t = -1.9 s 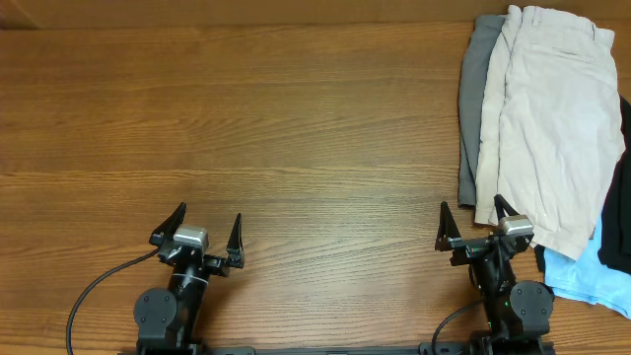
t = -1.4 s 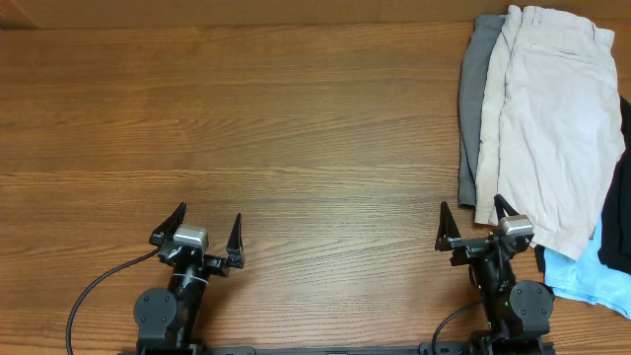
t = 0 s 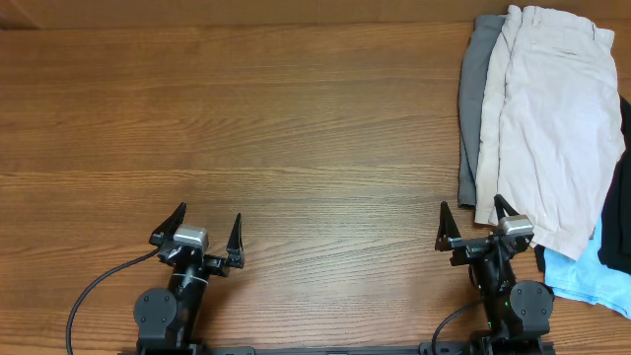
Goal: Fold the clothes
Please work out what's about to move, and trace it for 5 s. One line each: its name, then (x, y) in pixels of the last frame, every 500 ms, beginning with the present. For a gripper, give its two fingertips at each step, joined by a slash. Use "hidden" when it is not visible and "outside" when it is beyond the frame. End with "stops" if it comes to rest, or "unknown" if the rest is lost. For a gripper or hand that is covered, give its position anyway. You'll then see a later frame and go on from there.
robot's left gripper: (186, 204)/(238, 214) (186, 204)/(238, 214) (186, 204)/(238, 214) (186, 204)/(238, 214) (186, 204)/(238, 214) (186, 204)/(238, 214) (190, 201)/(242, 213) (177, 180)/(235, 196) (176, 120)/(233, 130) (204, 117)/(252, 123) (202, 126)/(249, 129)
robot's right gripper: (444, 203)/(495, 196) (444, 203)/(495, 196) (444, 203)/(495, 196) (444, 203)/(495, 196) (444, 203)/(495, 196) (444, 203)/(496, 196) (446, 201)/(498, 194) (471, 187)/(533, 178) (478, 116)/(544, 114) (452, 63)/(507, 67) (505, 79)/(546, 96)

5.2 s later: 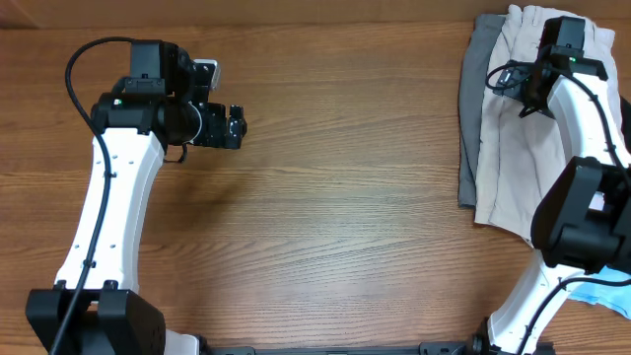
beige shorts: (552, 126) (552, 126) (550, 126) (491, 146) (392, 161) (385, 166) (385, 166) (385, 166) (385, 166) (384, 165) (380, 162)
robot's left gripper: (198, 125)/(244, 128) (194, 126)/(242, 129) (192, 119)/(230, 120) (135, 75)/(192, 73) (104, 109)/(163, 101) (148, 115)/(199, 114) (244, 146)/(281, 145) (232, 164)/(266, 155) (246, 156)/(274, 149) (253, 160)/(266, 157) (245, 128)/(246, 127)
robot's right gripper: (503, 85)/(541, 101) (502, 100)/(528, 110) (529, 92)/(530, 92) (409, 78)/(409, 78) (292, 116)/(304, 111) (323, 127)/(363, 119) (386, 103)/(427, 106) (389, 101)/(430, 104) (389, 100)/(431, 102) (390, 99)/(431, 102) (382, 110)/(422, 112)

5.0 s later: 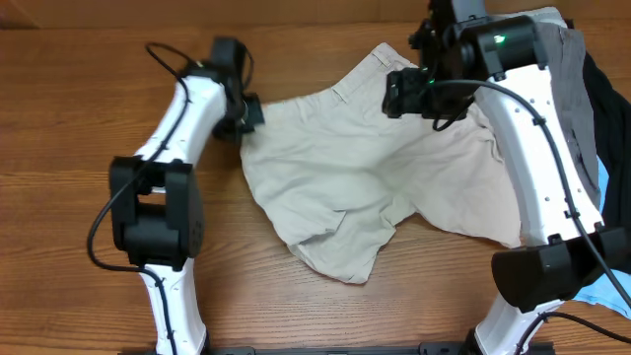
beige shorts: (380, 162) (292, 150) (263, 150) (266, 152) (268, 154) (268, 154) (271, 153) (279, 151) (279, 151) (279, 151) (290, 149)
robot's left gripper: (245, 128)/(246, 127) (159, 69)/(160, 69) (160, 81)/(161, 81) (159, 101)/(165, 99) (150, 106)/(173, 96) (143, 109)/(181, 93) (143, 106)/(182, 90) (143, 105)/(184, 88) (129, 108)/(172, 90) (119, 113)/(162, 94) (120, 115)/(163, 96)
robot's right gripper: (382, 110)/(422, 112) (330, 165)/(365, 162) (314, 180)/(345, 175) (356, 159)/(385, 158) (391, 144)/(420, 148) (385, 165)/(413, 167) (419, 129)/(444, 134) (398, 109)/(442, 121) (304, 185)/(345, 178) (302, 228)/(322, 225) (366, 199)/(367, 199)

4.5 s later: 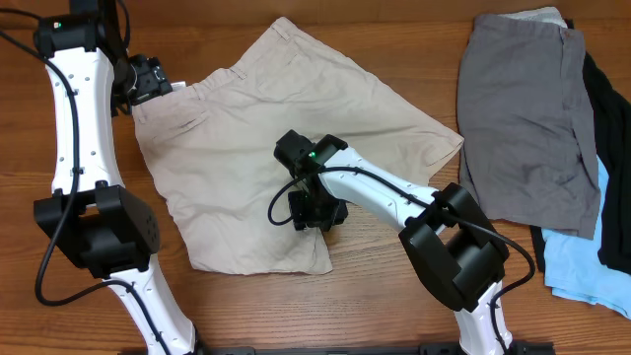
beige shorts: (279, 151) (290, 149) (301, 148) (312, 146) (311, 144) (310, 143) (310, 141) (312, 145) stops
robot's left gripper: (119, 113)/(162, 94) (120, 115)/(163, 96) (120, 116)/(163, 97) (120, 117)/(163, 98) (121, 117)/(163, 98) (121, 118)/(163, 98) (123, 117)/(166, 98) (124, 117)/(167, 98) (148, 134)/(189, 120) (179, 172)/(210, 163) (184, 172)/(187, 171)
robot's right gripper: (302, 228)/(322, 225) (366, 199)/(367, 199) (389, 170)/(407, 175) (384, 214)/(409, 223) (390, 225)/(394, 227) (379, 207)/(379, 207) (308, 192)/(333, 194) (351, 223)/(384, 228) (371, 202)/(405, 209) (376, 186)/(413, 192) (374, 184)/(410, 189)

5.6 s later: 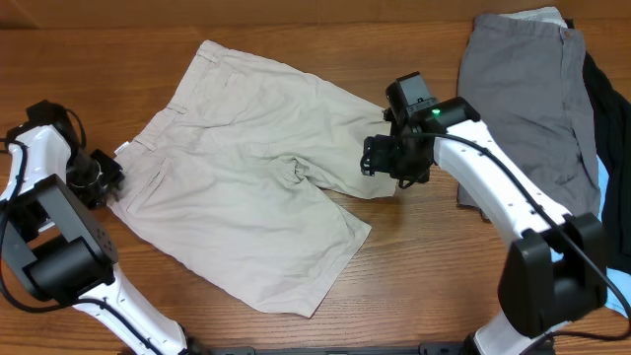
beige shorts: (249, 175) (247, 175) (250, 172) (276, 162) (282, 160) stops
robot's left gripper: (107, 204)/(120, 190) (112, 176)/(152, 149) (100, 131)/(148, 103) (119, 119)/(170, 97) (119, 111)/(172, 94) (132, 159)/(183, 141) (121, 185)/(169, 160) (139, 195)/(185, 174) (146, 200)/(189, 185) (139, 210)/(166, 191) (151, 215)/(165, 203)
robot's right gripper: (363, 169)/(397, 174) (355, 168)/(385, 171) (361, 155)/(390, 155) (415, 96)/(445, 104) (419, 56)/(463, 71) (353, 101)/(400, 112) (307, 220)/(359, 223) (322, 284)/(368, 278) (318, 296)/(357, 285) (326, 300)/(358, 285) (326, 299)/(356, 284)

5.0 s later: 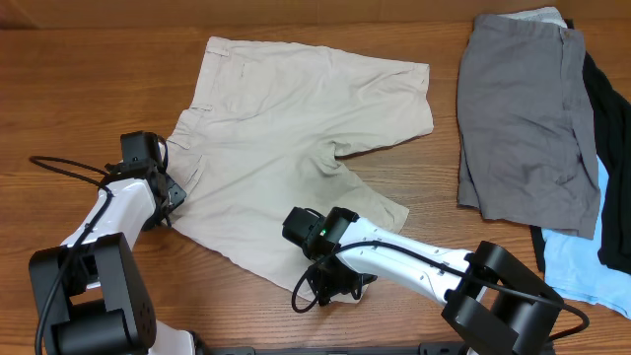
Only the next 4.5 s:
beige shorts: (282, 160) (284, 161) (284, 157) (280, 161) (281, 159) (285, 150) (289, 142) (287, 139) (283, 138) (281, 137)
robot's left gripper: (151, 215)/(165, 203) (158, 209)/(159, 209) (152, 211)/(153, 210) (138, 221)/(139, 221) (129, 206)/(129, 206) (134, 134)/(134, 134) (168, 100)/(168, 100) (160, 111)/(197, 87) (160, 132)/(208, 119) (156, 137)/(193, 124)
robot's right gripper: (326, 299)/(356, 284) (341, 292)/(342, 292) (350, 272)/(350, 272) (395, 237)/(395, 237) (384, 157)/(384, 158) (381, 99)/(381, 99) (387, 97)/(387, 97) (377, 92)/(420, 100) (380, 114)/(426, 120) (374, 122)/(414, 126)

